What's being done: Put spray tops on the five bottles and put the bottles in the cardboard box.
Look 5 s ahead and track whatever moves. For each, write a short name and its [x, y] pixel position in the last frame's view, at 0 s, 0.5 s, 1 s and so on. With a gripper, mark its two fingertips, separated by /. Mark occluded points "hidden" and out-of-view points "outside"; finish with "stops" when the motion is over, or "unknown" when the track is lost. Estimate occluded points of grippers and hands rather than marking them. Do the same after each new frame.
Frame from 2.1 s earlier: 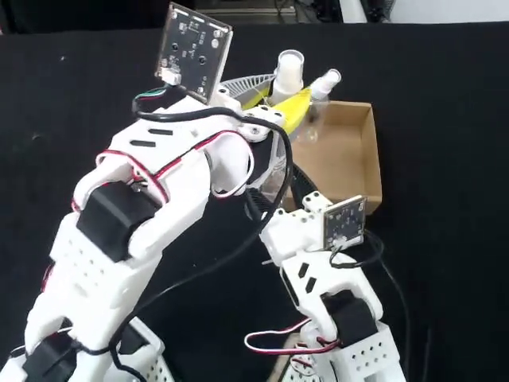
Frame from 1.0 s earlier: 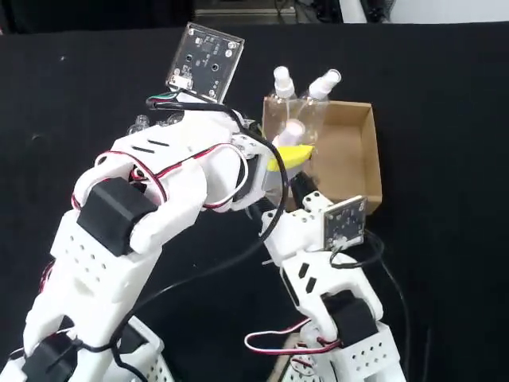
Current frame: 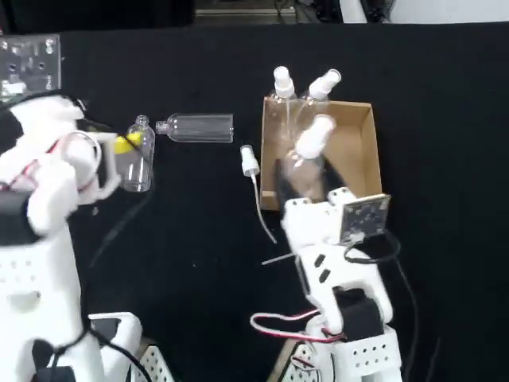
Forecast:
clear plastic bottle: [304, 175] [352, 151] [357, 138] [387, 127] [367, 115] [363, 127] [355, 123] [350, 127] [350, 124] [348, 123] [344, 123]
white spray top with tube: [313, 143] [367, 119] [362, 108] [400, 94] [384, 81] [377, 96] [368, 94] [360, 99] [360, 96] [357, 96] [353, 95]
left gripper: [111, 131]/[143, 135] [115, 180]/[146, 184] [122, 189]/[149, 193] stops
right gripper: [279, 159]/[321, 154] [329, 131]/[375, 131] [337, 121]/[377, 119] [368, 111]/[406, 113] [350, 99]/[387, 102] [346, 109]/[383, 111] [340, 107]/[375, 109] [333, 111]/[368, 112] [333, 109]/[368, 111] [331, 109]/[367, 111] [327, 108]/[363, 110]

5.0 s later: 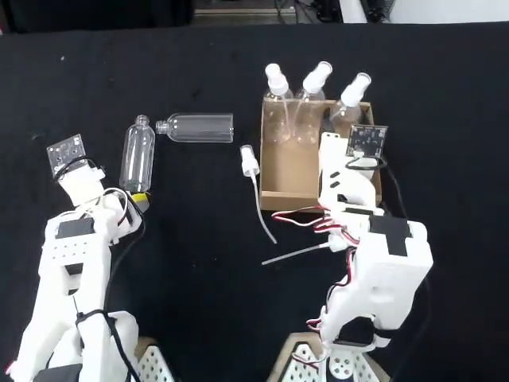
clear plastic bottle: [344, 123] [344, 123] [344, 123] [349, 123] [352, 126] stops
white spray top with tube: [353, 95] [353, 95] [353, 95] [359, 95] [365, 100] [366, 103] stops
right gripper: [327, 108]/[363, 110] [327, 108]/[363, 110] [327, 108]/[363, 110] [331, 109]/[371, 110] [335, 109]/[378, 110] [336, 109]/[379, 111] [333, 111]/[376, 113] [335, 109]/[379, 112] [338, 114]/[383, 117] [358, 131]/[378, 134] [363, 152]/[375, 154]

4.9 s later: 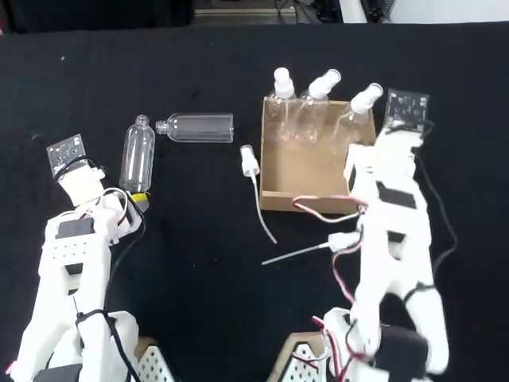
white spray top with tube: [363, 103] [363, 103] [360, 101] [359, 93] stops
left gripper: [122, 193]/[150, 197] [122, 193]/[150, 197] [122, 193]/[150, 197] [122, 193]/[150, 197] [122, 193]/[150, 197] [122, 193]/[150, 197] [95, 195]/[122, 190] [73, 197]/[100, 185] [70, 198]/[97, 186] [57, 203]/[83, 190] [45, 206]/[69, 193]
right gripper: [365, 151]/[376, 154] [357, 155]/[368, 158] [350, 150]/[361, 152] [347, 143]/[358, 145] [351, 143]/[362, 145] [353, 157]/[367, 158] [282, 163]/[298, 157] [217, 165]/[236, 153] [191, 156]/[213, 138] [183, 148]/[206, 126] [185, 145]/[204, 120]

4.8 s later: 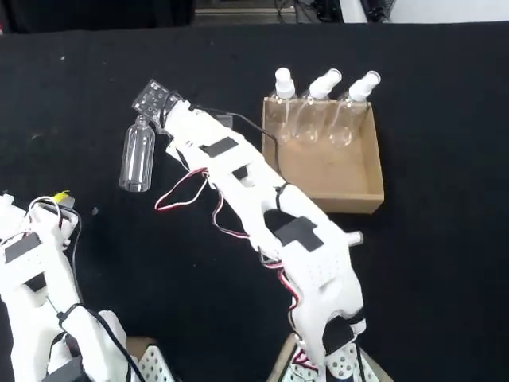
clear plastic bottle: [196, 128] [195, 129] hidden hidden [196, 204] [196, 206] [194, 209] stops
clear plastic bottle: [138, 155] [138, 155] [138, 155] [138, 155] [138, 155] [138, 155] [138, 155] [133, 167] [130, 191] [130, 212] [130, 212]
left gripper: [45, 206]/[69, 193] [45, 207]/[68, 193] [45, 207]/[68, 193] [45, 207]/[68, 193] [71, 184]/[101, 178] [98, 162]/[135, 161] [114, 150]/[156, 151] [118, 159]/[152, 160] [114, 181]/[149, 182] [104, 200]/[145, 201] [62, 208]/[115, 207]
right gripper: [185, 146]/[206, 120] [185, 143]/[201, 119] [194, 167]/[214, 147] [210, 209]/[231, 189] [210, 228]/[233, 205] [204, 230]/[226, 205] [202, 232]/[225, 207] [202, 232]/[224, 208] [202, 232]/[224, 208] [202, 232]/[224, 207] [195, 228]/[219, 201]

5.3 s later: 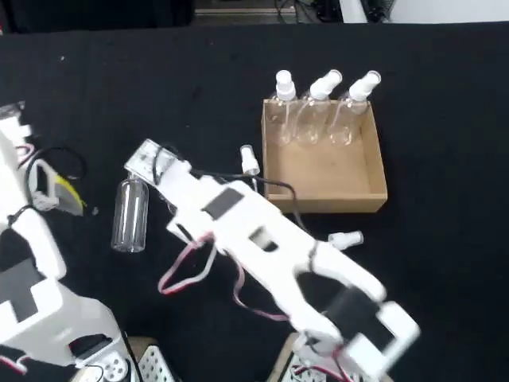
clear plastic bottle: [194, 210] hidden hidden [223, 247] hidden hidden hidden hidden hidden hidden hidden
left gripper: [32, 216]/[85, 211] [28, 240]/[82, 235] [26, 241]/[79, 236] [28, 242]/[81, 238] [55, 240]/[108, 242] [116, 229]/[166, 237] [241, 259]/[270, 285] [258, 256]/[279, 282] [269, 255]/[285, 281] stops
right gripper: [185, 223]/[210, 196] [184, 224]/[207, 200] [198, 242]/[220, 219] [223, 251]/[246, 230] [301, 225]/[330, 214] [411, 235]/[442, 244] [477, 275]/[498, 300] [479, 275]/[499, 301] [478, 276]/[497, 301] [473, 277]/[492, 302] [468, 278]/[486, 302]

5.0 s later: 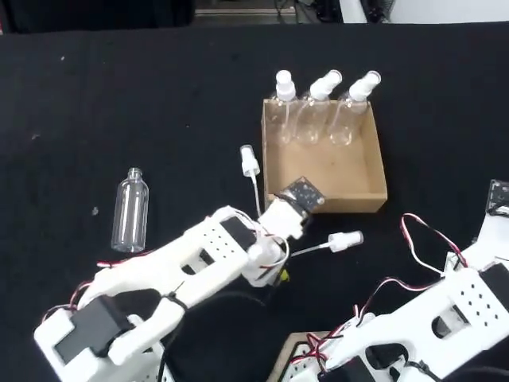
white spray top with tube: [326, 246] [326, 244] [325, 242] [324, 240] [305, 232] [248, 271] [228, 266] [216, 263] [216, 263] [209, 260] hidden
left gripper: [272, 255]/[288, 279] [274, 251]/[286, 271] [275, 246]/[284, 262] [277, 242]/[282, 253] [270, 244]/[275, 255] [208, 275]/[214, 286] [190, 270]/[203, 298] [204, 256]/[221, 293] [225, 247]/[243, 279] [227, 245]/[239, 264] [238, 237]/[248, 253]
right gripper: [468, 278]/[486, 302] [468, 278]/[486, 302] [468, 278]/[486, 302] [468, 278]/[486, 302] [468, 278]/[486, 302] [463, 271]/[483, 296] [457, 268]/[478, 292] [454, 266]/[476, 289] [454, 266]/[476, 289] [454, 266]/[476, 289] [451, 252]/[474, 274]

